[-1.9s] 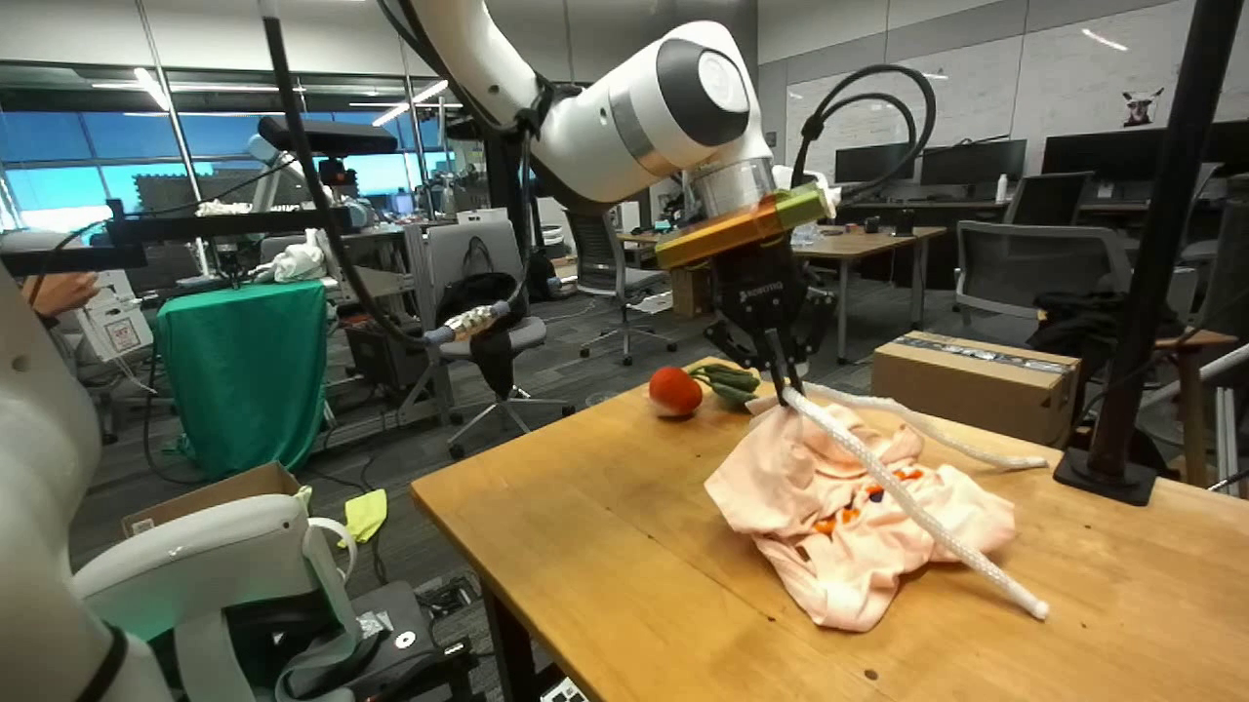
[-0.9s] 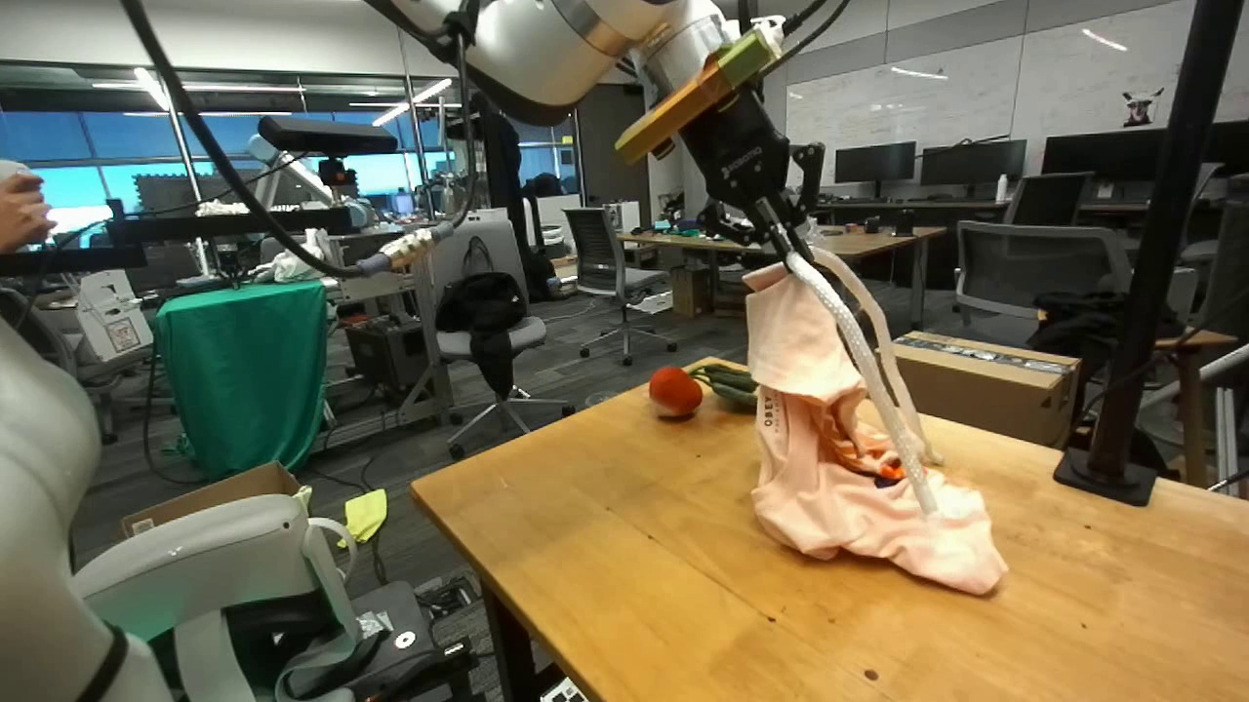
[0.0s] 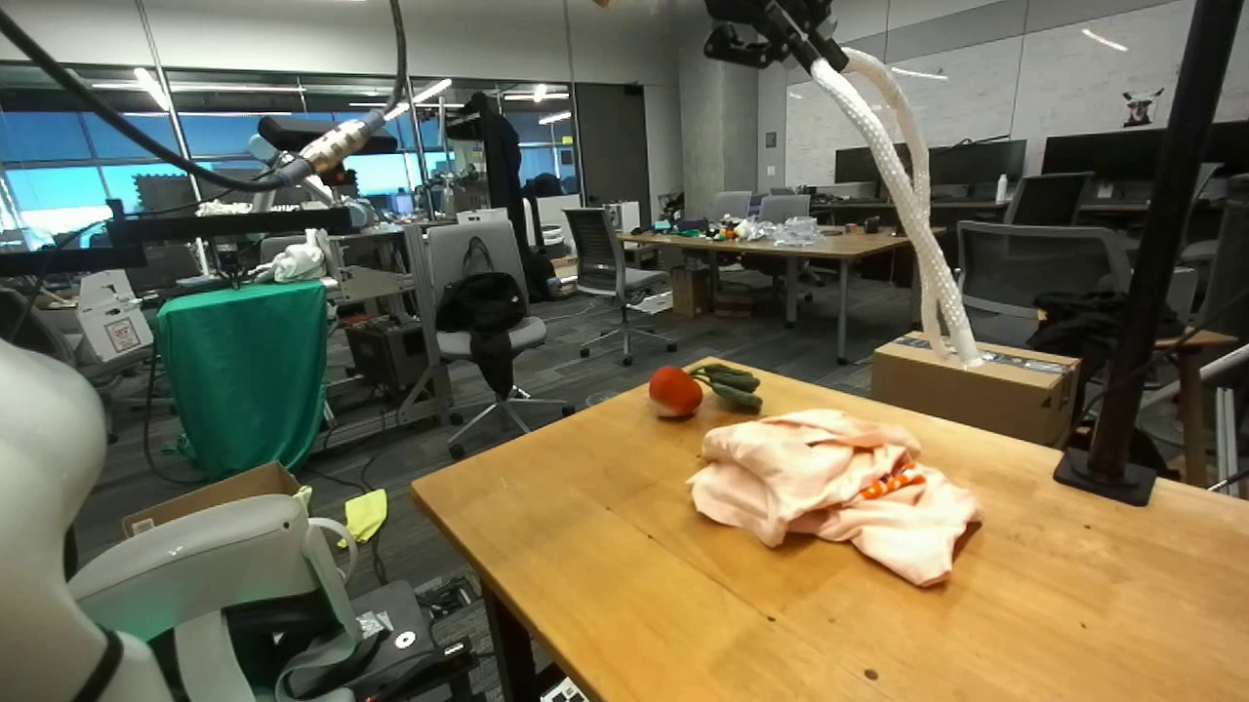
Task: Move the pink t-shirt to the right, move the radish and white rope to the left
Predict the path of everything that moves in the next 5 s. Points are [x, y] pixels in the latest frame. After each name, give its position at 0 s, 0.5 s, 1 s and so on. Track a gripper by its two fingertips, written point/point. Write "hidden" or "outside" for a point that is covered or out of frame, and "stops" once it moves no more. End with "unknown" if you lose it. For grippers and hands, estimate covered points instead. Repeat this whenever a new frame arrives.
white rope: [911, 185] [869, 196] [756, 251] [677, 304] [650, 331] [619, 296] [531, 269] [484, 291] [463, 329] [496, 337] [506, 347]
gripper: [842, 67]/[832, 76] [820, 73]/[810, 82] [717, 123]/[707, 129] [638, 190]/[628, 192] [610, 220]/[601, 222] [579, 174]/[569, 177] [493, 158]/[482, 160] [450, 183]/[439, 183] [428, 235]/[418, 234] [476, 251]/[467, 250] [490, 259]/[482, 257]

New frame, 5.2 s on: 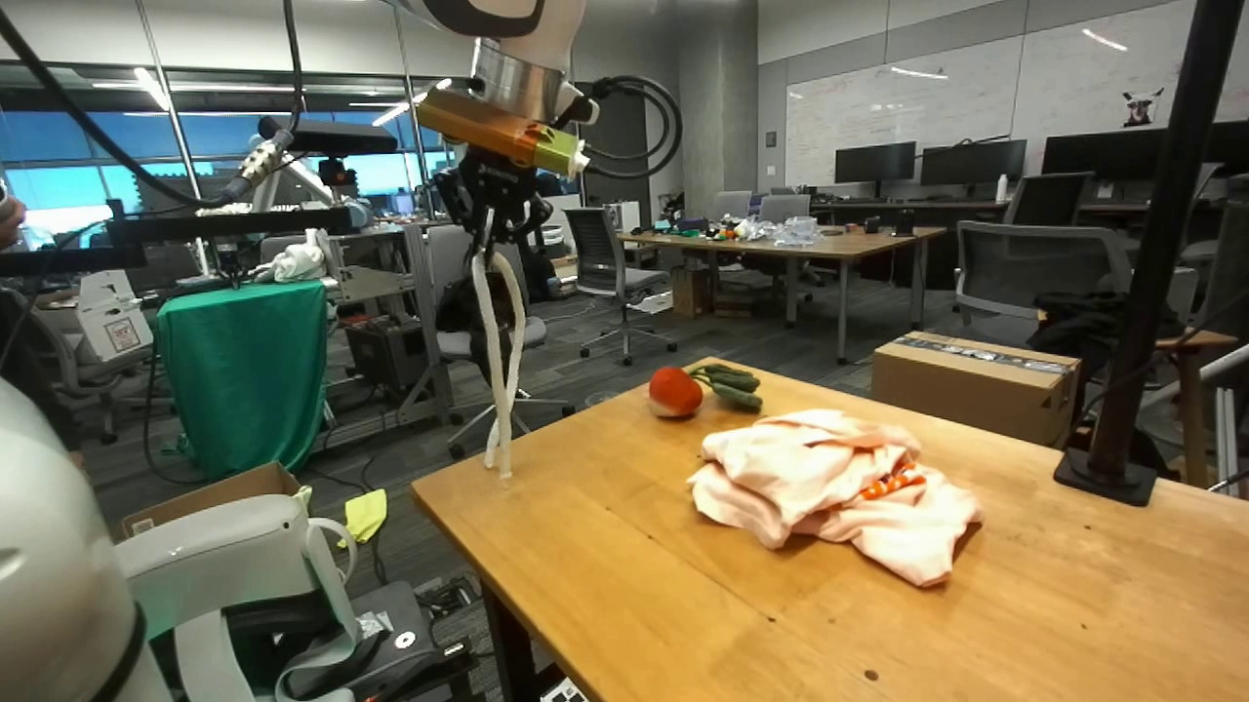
white rope: [502, 351] [494, 364] [500, 381] [496, 406] [511, 426] [538, 443] [556, 453] [565, 468] [578, 485] [586, 499] [586, 528]
gripper: [483, 266]/[475, 264] [474, 282]/[466, 278] [480, 299]/[473, 294] [488, 325]/[481, 320] [518, 353]/[511, 347] [555, 380]/[549, 374] [581, 408]/[576, 400] [588, 438]/[585, 429] [606, 462]/[604, 452] [615, 480]/[613, 470] [630, 513]/[622, 464]

